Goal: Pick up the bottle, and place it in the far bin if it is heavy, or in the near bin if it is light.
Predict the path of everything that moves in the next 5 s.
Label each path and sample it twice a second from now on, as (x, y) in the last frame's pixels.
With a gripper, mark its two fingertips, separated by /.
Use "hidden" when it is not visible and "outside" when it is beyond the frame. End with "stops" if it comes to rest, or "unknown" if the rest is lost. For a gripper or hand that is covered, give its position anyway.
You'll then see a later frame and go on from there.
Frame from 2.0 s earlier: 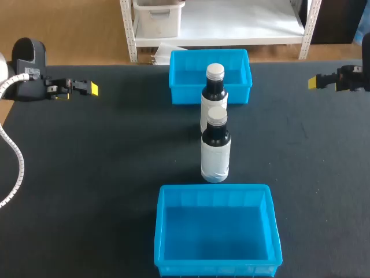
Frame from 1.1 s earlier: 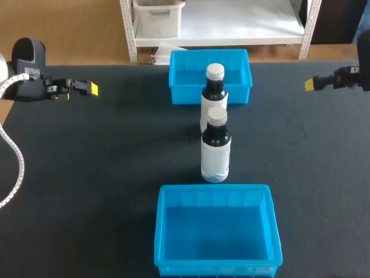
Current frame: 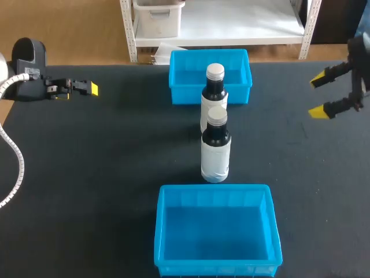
dark bottle with white label and cap: (216, 147) (216, 147) (216, 147) (216, 147) (216, 147) (216, 147) (216, 147) (216, 147) (216, 147) (216, 139) (217, 140)
robot's right gripper: (311, 112)/(313, 85) (287, 129)/(282, 102) (256, 138)/(252, 109) (238, 139)/(234, 111) (224, 142)/(220, 116) (215, 143)/(212, 117) (211, 143)/(209, 117) (211, 143)/(208, 118) (211, 137)/(210, 124) (212, 130)/(210, 117) (216, 119)/(214, 104)

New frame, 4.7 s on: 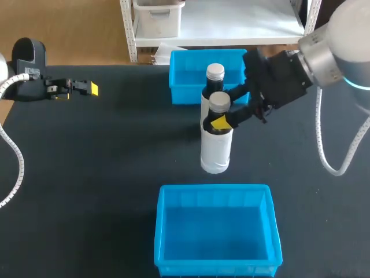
dark bottle with white label and cap: (217, 135) (218, 143) (219, 152) (205, 183) (188, 202) (189, 204) (189, 207) (189, 209) stops
robot's right gripper: (213, 124)/(212, 110) (215, 117)/(213, 100) (217, 144)/(212, 124) (201, 182)/(193, 161) (186, 195)/(177, 176) (185, 199)/(176, 182) (185, 201)/(177, 184) (186, 202)/(177, 186) (187, 204)/(176, 186) (207, 200)/(189, 168) (254, 153)/(247, 125)

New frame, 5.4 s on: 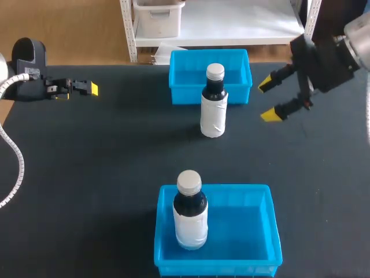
dark bottle with white label and cap: (214, 103) (214, 103) (214, 103) (214, 103) (214, 103) (214, 103) (215, 101) (221, 92) (233, 88) (243, 120) (246, 158)
robot's right gripper: (263, 118)/(261, 91) (248, 97)/(247, 72) (229, 93)/(228, 71) (220, 93)/(217, 71) (213, 95)/(211, 73) (211, 95)/(210, 76) (209, 92)/(208, 82) (216, 79)/(214, 68) (228, 73)/(224, 61) (241, 103)/(235, 88) (244, 154)/(237, 136)

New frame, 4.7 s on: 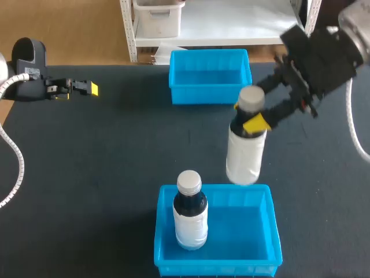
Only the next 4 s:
dark bottle with white label and cap: (246, 138) (245, 171) (244, 188) (239, 195) (238, 199) (239, 203) (240, 206) stops
robot's right gripper: (244, 126)/(237, 110) (243, 165)/(237, 147) (240, 181)/(235, 163) (236, 187)/(230, 170) (237, 193)/(231, 175) (238, 197)/(231, 179) (238, 198)/(231, 181) (238, 202)/(230, 181) (244, 209)/(228, 173)

